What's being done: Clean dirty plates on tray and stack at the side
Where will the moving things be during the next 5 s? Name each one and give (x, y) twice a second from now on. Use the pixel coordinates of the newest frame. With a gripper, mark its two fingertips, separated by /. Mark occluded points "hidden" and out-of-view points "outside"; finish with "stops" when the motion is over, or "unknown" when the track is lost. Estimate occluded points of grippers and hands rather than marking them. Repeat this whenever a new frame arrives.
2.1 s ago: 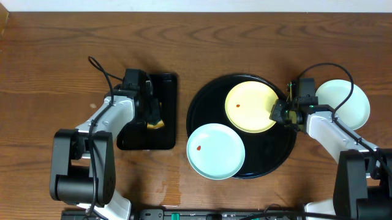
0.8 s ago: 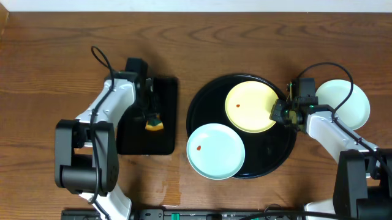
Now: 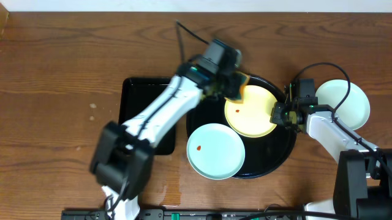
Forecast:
yellow and green sponge: (236, 87) (247, 116) (243, 109) (233, 91) (214, 80) (191, 84) (167, 98) (153, 115) (151, 122) stops
robot's left gripper: (248, 84)/(249, 84) (257, 111)/(259, 111) (242, 99)/(243, 99) (233, 88)/(233, 88) (221, 78)/(222, 78) (176, 66)/(178, 66) (171, 78)/(173, 78) (154, 105)/(156, 105) stops
robot's right gripper: (278, 116)/(278, 116) (278, 116)/(278, 116) (278, 117)/(278, 117) (274, 118)/(274, 118) (280, 118)/(280, 118) (286, 104)/(286, 104) (269, 124)/(274, 125) (268, 126)/(274, 127) (269, 123)/(277, 125) (272, 124)/(279, 127) (275, 125)/(275, 125)

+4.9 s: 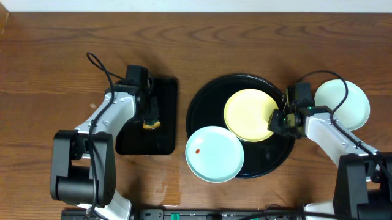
yellow plate: (251, 115) (265, 102) (272, 96) (272, 97) (273, 97) (272, 102) (276, 101) (273, 107) (273, 108) (273, 107) (273, 102)
robot's left gripper: (155, 107)/(157, 107) (155, 107)/(157, 107) (155, 106)/(157, 106) (155, 106)/(157, 106) (152, 106)/(160, 105) (146, 107)/(167, 104) stops
robot's right gripper: (274, 127)/(275, 127) (294, 95)/(294, 95) (288, 77)/(288, 77) (302, 89)/(310, 89) (293, 103)/(301, 105) (299, 102)/(299, 102) (306, 90)/(306, 90) (289, 84)/(289, 84) (302, 97)/(311, 97) (294, 105)/(299, 106) (300, 104)/(300, 104)

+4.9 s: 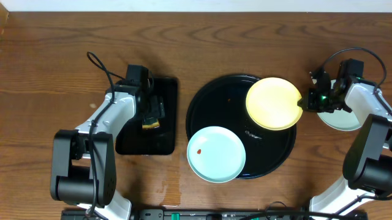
yellow plate: (274, 103) (271, 96) (269, 89) (266, 85) (265, 85) (264, 91) (262, 104) (261, 118) stops
robot's left gripper: (145, 107)/(167, 104) (145, 107)/(167, 104) (145, 107)/(167, 104) (145, 107)/(167, 104) (145, 107)/(167, 104) (145, 107)/(167, 104) (145, 107)/(167, 104) (152, 106)/(165, 104) (158, 104)/(159, 104) (155, 98)/(166, 96) (161, 109)/(163, 109)
robot's right gripper: (299, 104)/(299, 104) (307, 90)/(307, 90) (296, 84)/(296, 84) (287, 83)/(287, 83) (287, 82)/(287, 82) (281, 91)/(281, 91) (288, 104)/(288, 104) (286, 108)/(286, 108) stops

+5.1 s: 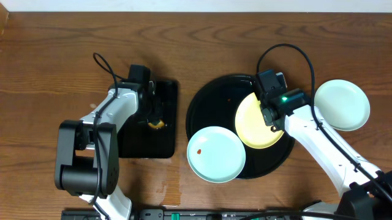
yellow and green sponge: (156, 120) (153, 116) (177, 92) (229, 107) (248, 112) (236, 108) (219, 102) (215, 100) (231, 106) (235, 108) (217, 103)
robot's left gripper: (161, 110)/(163, 110) (158, 104)/(159, 104) (184, 86)/(185, 86) (258, 101)/(259, 101) (257, 114)/(258, 114) (250, 106)/(251, 106) (233, 91)/(234, 92) (233, 89)/(235, 89) (254, 102)/(255, 103) (237, 99)/(238, 99) (222, 89)/(223, 90)

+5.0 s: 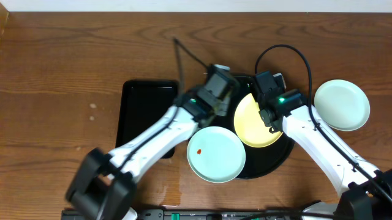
yellow and green sponge: (217, 103) (170, 113) (164, 118) (158, 123) (154, 126) stops
yellow plate: (258, 119) (263, 119) (263, 112) (262, 106) (262, 101) (267, 102) (300, 110) (309, 115) (309, 114) (333, 109) (336, 106)
robot's left gripper: (222, 89)/(223, 90) (168, 109)/(170, 109) (156, 116)/(158, 116) stops
robot's right gripper: (286, 108)/(286, 108) (289, 104)/(289, 104) (279, 94)/(279, 94) (278, 93)/(278, 93) (277, 92)/(277, 92) (282, 90)/(282, 90) (341, 91)/(341, 91) (342, 108)/(350, 115) (335, 114)/(337, 116) (352, 108)/(352, 108) (344, 109)/(347, 111)

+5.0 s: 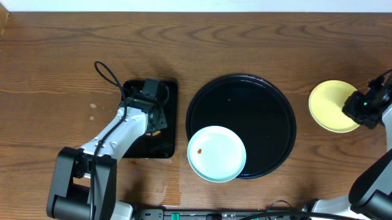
yellow and green sponge: (154, 127) (155, 126) (156, 125) (157, 125) (157, 125) (157, 125) (156, 127) (157, 132) (156, 135) (156, 137) (156, 138)
light blue plate with red stain: (216, 155) (217, 156) (218, 158) (222, 153) (236, 127) (238, 124) stops
robot's left gripper: (156, 117)/(159, 117) (159, 110)/(161, 110) (160, 114)/(162, 114) (160, 114)/(163, 114) (160, 114)/(163, 114) (160, 112)/(164, 112) (161, 116)/(165, 116) (159, 124)/(169, 124) (165, 113)/(167, 113) (162, 109)/(168, 108) (160, 119)/(162, 119)
robot's right gripper: (344, 109)/(347, 111) (292, 108)/(301, 111) (241, 148)/(252, 144) (246, 151)/(246, 151) (264, 122)/(264, 122) stops

